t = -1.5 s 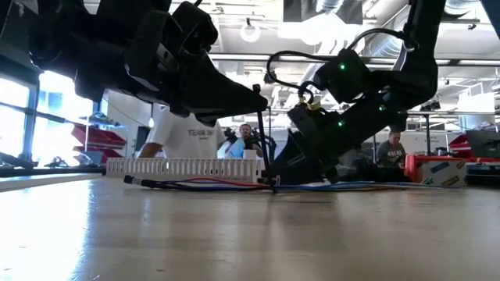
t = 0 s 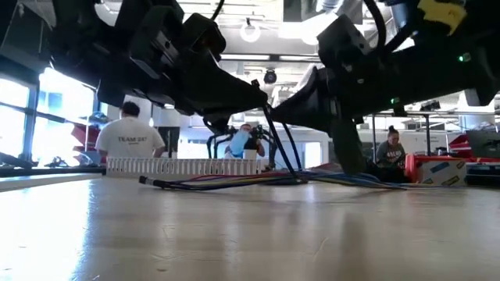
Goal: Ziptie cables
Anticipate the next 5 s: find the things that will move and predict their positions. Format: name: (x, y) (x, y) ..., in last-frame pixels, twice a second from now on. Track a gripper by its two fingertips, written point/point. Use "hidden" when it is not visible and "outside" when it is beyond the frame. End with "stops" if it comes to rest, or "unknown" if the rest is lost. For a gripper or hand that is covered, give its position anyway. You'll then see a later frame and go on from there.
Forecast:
black zip tie: (287, 148) (278, 147) (269, 145) (265, 144) (263, 144) (262, 142) (256, 137) (256, 138) (258, 144) stops
robot's left gripper: (267, 101)/(267, 101) (256, 94)/(256, 94) (246, 99)/(246, 99) (246, 99)/(246, 99) (246, 99)/(246, 99) (246, 99)/(246, 99) (247, 100)/(247, 100) (254, 108)/(254, 108) stops
robot's right gripper: (270, 117)/(270, 117) (259, 114)/(259, 114) (255, 113)/(255, 113) (244, 114)/(244, 114) (248, 112)/(248, 112) (249, 111)/(249, 111) (241, 98)/(241, 98) (239, 91)/(239, 91) (240, 100)/(239, 94) (255, 140)/(250, 122) (253, 136)/(253, 135)

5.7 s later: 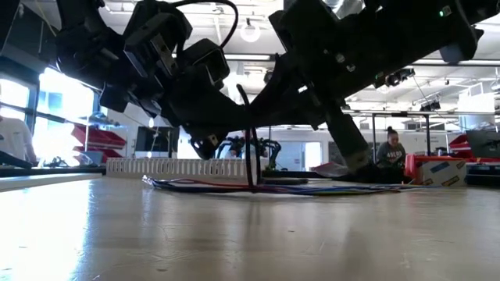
black zip tie: (251, 143) (254, 144) (260, 128) (289, 160) (287, 165) (284, 166) (282, 168) (281, 166) (279, 158) (284, 152) (316, 149)
multicolored wire bundle: (283, 189) (283, 190) (284, 183) (281, 189) (280, 187) (280, 188) (280, 189) (281, 188) (282, 186) (283, 183) (282, 176)
robot's left gripper: (253, 126)/(253, 126) (255, 128)/(255, 128) (267, 105)/(267, 105) (306, 144)/(306, 144) (307, 151)/(307, 151) (307, 151)/(307, 151) (306, 153)/(306, 153) (295, 139)/(294, 135) (309, 119)/(306, 119) (307, 127)/(304, 128) (306, 124)/(306, 124)
robot's right gripper: (242, 122)/(242, 122) (263, 130)/(261, 113) (323, 57)/(321, 64) (336, 120)/(338, 125) (317, 147)/(337, 163) (314, 142)/(333, 164) (323, 166)/(324, 167) (325, 167)/(325, 167) (307, 140)/(307, 140) (310, 137)/(310, 137) (314, 136)/(314, 136)

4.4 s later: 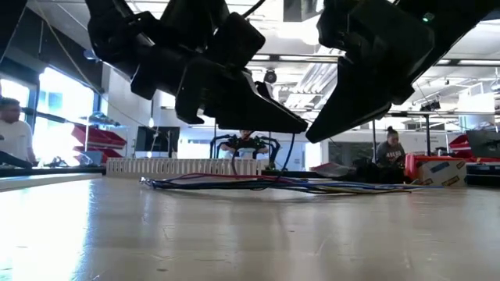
black zip tie: (277, 152) (310, 150) (342, 148) (370, 153) (378, 146) (383, 141) (383, 138) (382, 135) (381, 132) (381, 132) (383, 137)
multicolored wire bundle: (283, 184) (282, 177) (282, 171) (259, 167) (245, 174) (242, 176) (240, 176) stops
robot's left gripper: (307, 129)/(303, 129) (308, 121)/(308, 121) (291, 146)/(291, 146) (290, 149)/(290, 149) (284, 160)/(284, 160) stops
robot's right gripper: (309, 138)/(309, 138) (310, 136)/(310, 136) (398, 165)/(398, 165) outside outside (491, 68)/(484, 92) (330, 111)/(337, 116) (319, 163)/(326, 158) (308, 155)/(309, 155) (305, 156)/(309, 155) (295, 153)/(299, 152)

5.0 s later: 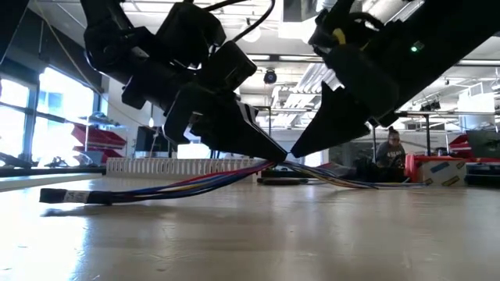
black zip tie: (383, 137) (383, 151) (383, 165) (384, 173) (386, 172) (387, 172) (387, 172) (387, 173) (414, 139) (412, 72) (405, 87)
multicolored wire bundle: (237, 176) (232, 183) (226, 190) (223, 194) (223, 194) (223, 194) (227, 194) (232, 193) (302, 191) (349, 190) (344, 191)
white slotted cable duct: (184, 169) (184, 169) (184, 169) (184, 169) (184, 169) (179, 169) (183, 159) (189, 148) (205, 153) (249, 165) (262, 173)
robot's left gripper: (285, 158)/(285, 158) (283, 161)/(283, 161) (279, 165)/(277, 166) (238, 119)/(235, 121) (203, 151)/(200, 154) (192, 183)/(190, 184) (192, 182)/(191, 182) (205, 154)/(205, 154) (228, 162)/(228, 162) (295, 174)/(295, 174) (260, 150)/(252, 151)
robot's right gripper: (295, 153)/(299, 152) (308, 156)/(308, 156) (374, 178)/(374, 178) (338, 155)/(331, 151) (322, 126)/(315, 123) (333, 152)/(320, 150) (331, 201)/(312, 193) (333, 198)/(333, 198) (468, 202)/(468, 202) (498, 184)/(497, 184) (470, 191)/(470, 191)

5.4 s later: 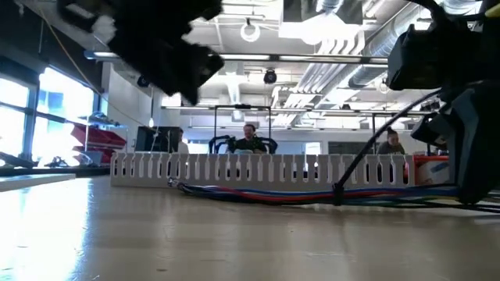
black zip tie: (402, 113) (381, 110) (363, 103) (344, 95) (344, 103) (344, 108) (344, 108) (350, 97) (364, 69) (238, 95) (196, 183)
multicolored wire bundle: (340, 196) (333, 191) (321, 182) (298, 178) (283, 191) (273, 198) (273, 198) (277, 183) (286, 144) (294, 122) (296, 120)
robot's left gripper: (192, 106)/(173, 99) (187, 180)/(169, 184) (157, 200)/(152, 201) (101, 195)/(101, 195) (87, 167)/(87, 167) (132, 24)/(132, 24) (85, 172)/(64, 173) (78, 197)/(75, 198) (126, 38)/(126, 38) (133, 52)/(133, 52) (141, 127)/(141, 127)
robot's right gripper: (459, 199)/(459, 199) (435, 191)/(435, 191) (440, 185)/(440, 185) (395, 166)/(389, 167) (398, 216)/(371, 207) (389, 218)/(370, 208) (386, 217)/(370, 209) (386, 217)/(369, 208) (383, 216)/(367, 206) (400, 191)/(400, 191) (367, 130)/(367, 130)

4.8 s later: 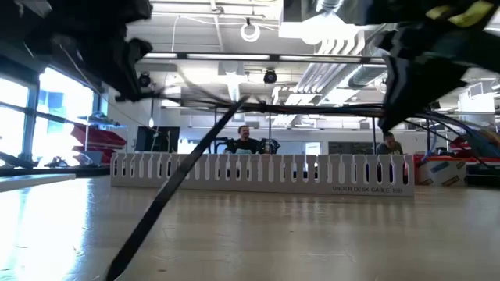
black zip tie: (173, 186) (229, 178) (246, 140) (256, 133) (256, 83) (256, 76) (258, 76) (257, 76) (274, 79) (295, 82) (289, 83)
multicolored wire bundle: (301, 109) (289, 137) (293, 158) (298, 173) (298, 176) (298, 176) (298, 176) (298, 176) (306, 176) (316, 176) (312, 176)
robot's left gripper: (139, 100)/(139, 100) (132, 150)/(131, 150) (130, 155)/(122, 158) (137, 149)/(131, 151) (137, 131)/(131, 132) (151, 107)/(145, 108) (153, 106)/(147, 106) (153, 105)/(148, 105) (158, 101)/(152, 101) (156, 104)/(150, 104) (150, 109)/(143, 108)
robot's right gripper: (385, 127)/(385, 127) (354, 139)/(354, 139) (362, 150)/(362, 150) (372, 157)/(369, 154) (387, 123)/(385, 114) (427, 155)/(420, 146) (390, 174)/(383, 168) (402, 174)/(402, 174) (473, 171)/(473, 171) (468, 173)/(453, 167) (459, 207)/(448, 200)

